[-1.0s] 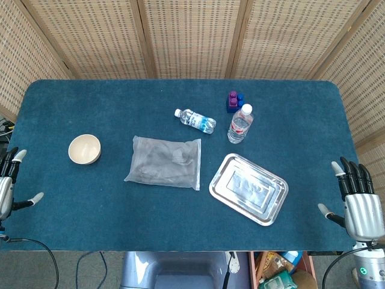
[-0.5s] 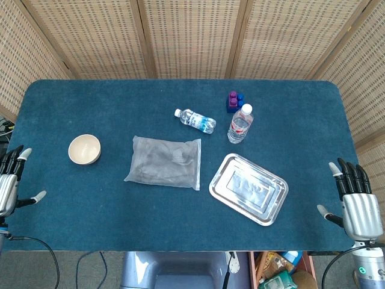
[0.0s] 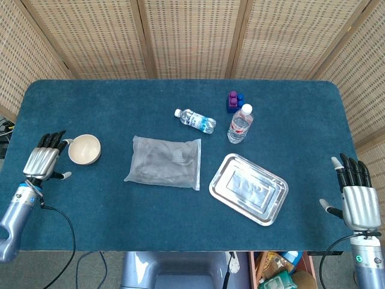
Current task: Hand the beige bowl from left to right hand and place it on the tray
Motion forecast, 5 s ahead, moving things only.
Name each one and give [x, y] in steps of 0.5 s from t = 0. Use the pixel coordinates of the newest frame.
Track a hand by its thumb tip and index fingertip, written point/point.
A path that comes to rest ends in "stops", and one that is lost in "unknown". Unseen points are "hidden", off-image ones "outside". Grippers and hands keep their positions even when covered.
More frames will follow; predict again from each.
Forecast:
beige bowl: [84, 149] [84, 149] [87, 144] [138, 187] [162, 207] [177, 211] stops
left robot hand: [70, 173]/[72, 141] [88, 167]/[88, 150] [88, 161]/[88, 149] [129, 203]/[138, 194] [151, 220]/[160, 215] [167, 222]/[177, 219] [151, 208]/[165, 195] [108, 177]/[120, 140] [57, 171]/[44, 126] [51, 170]/[36, 125] [53, 171]/[38, 126]
right robot hand: [321, 200]/[333, 158] [323, 197]/[336, 155] [322, 197]/[334, 155] [325, 197]/[338, 155] [328, 197]/[342, 155] [330, 196]/[345, 154] [323, 197]/[333, 155] [304, 201]/[302, 160] [241, 204]/[230, 188] [201, 217]/[188, 210] [193, 221]/[184, 217]

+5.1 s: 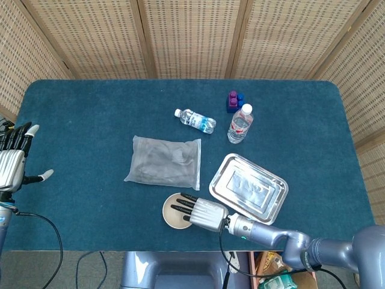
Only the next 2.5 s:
beige bowl: [180, 211] [180, 212] [211, 177] [244, 175] [253, 185] [252, 184]
left robot hand: [53, 171]/[38, 126] [54, 171]/[39, 126] [56, 172]/[44, 128] [60, 175]/[49, 130] [61, 176]/[51, 131] [60, 179]/[49, 135]
right robot hand: [193, 221]/[185, 217] [191, 222]/[183, 217] [224, 189]/[218, 181] [256, 185]/[251, 176] [260, 195]/[253, 184] [277, 196]/[258, 169]

